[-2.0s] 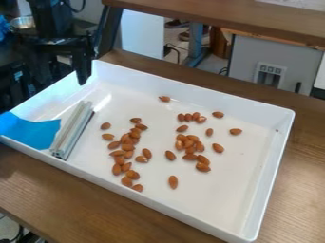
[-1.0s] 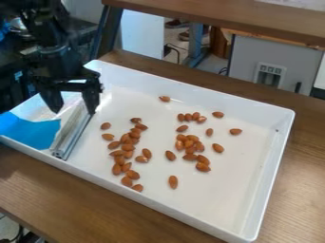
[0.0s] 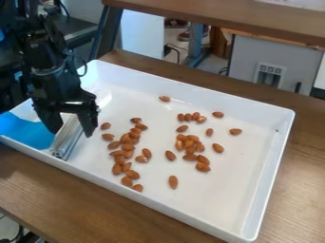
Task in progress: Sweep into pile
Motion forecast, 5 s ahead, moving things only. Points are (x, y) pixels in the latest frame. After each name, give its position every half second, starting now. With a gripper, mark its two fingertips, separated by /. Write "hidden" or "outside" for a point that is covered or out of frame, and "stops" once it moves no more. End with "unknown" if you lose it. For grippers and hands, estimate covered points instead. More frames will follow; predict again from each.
silver metal bar: (73, 130) (73, 130) (80, 133) (102, 138) (135, 134) (164, 134) (212, 143) (240, 128) (223, 98) (162, 72) (115, 83)
brown almonds: (160, 144) (160, 144) (164, 145) (168, 147) (175, 146) (186, 145) (211, 146) (219, 146) stops
white plastic tray: (157, 144) (157, 144) (160, 145) (164, 146) stops
black robot gripper: (55, 133)/(89, 136) (57, 136)/(85, 140) (66, 140)/(85, 143) (90, 145)/(109, 147) (125, 144)/(146, 145) (155, 144)/(176, 144) (203, 154)/(224, 153) (232, 141)/(253, 137) (215, 110)/(238, 102) (156, 84)/(180, 75) (106, 94)/(129, 93)

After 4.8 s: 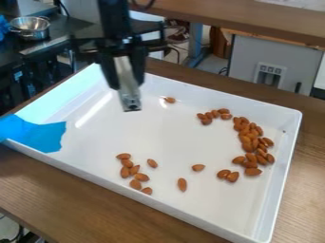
silver metal bar: (123, 77) (102, 94) (93, 110) (102, 125) (111, 140) (132, 154) (157, 169) (179, 174) (194, 172) (210, 161) (217, 138)
brown almonds: (219, 146) (219, 146) (219, 146) (219, 146) (219, 146) (223, 148) (229, 152) (234, 153) (238, 151) (241, 144) (242, 142)
black robot gripper: (115, 89)/(140, 85) (91, 100)/(113, 104) (80, 114)/(99, 122) (88, 130)/(107, 139) (96, 147)/(114, 156) (118, 159)/(136, 169) (143, 173)/(162, 182) (167, 182)/(189, 185) (186, 186)/(210, 181) (203, 173)/(224, 164) (215, 150)/(232, 141)

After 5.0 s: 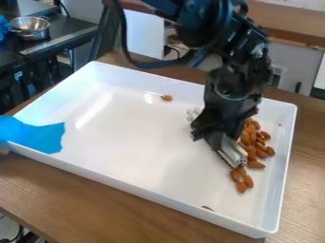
silver metal bar: (217, 138) (222, 125) (230, 103) (189, 147) (162, 173) (167, 176) (169, 182) (177, 179) (198, 164) (217, 149) (210, 147)
black robot gripper: (215, 150)/(232, 141) (221, 136)/(236, 125) (233, 117)/(247, 103) (196, 160)/(207, 145) (170, 185)/(181, 170) (174, 191)/(186, 175) (176, 196)/(188, 181) (184, 193)/(196, 178) (206, 176)/(217, 162) (226, 159)/(235, 146) (218, 158)/(229, 145)

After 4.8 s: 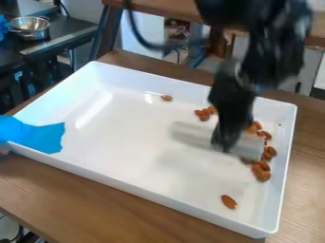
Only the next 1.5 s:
silver metal bar: (216, 141) (201, 157) (186, 172) (174, 185)
black robot gripper: (224, 151)/(235, 138) (209, 169)/(220, 155) (195, 186)/(206, 171) (183, 200)/(194, 185)

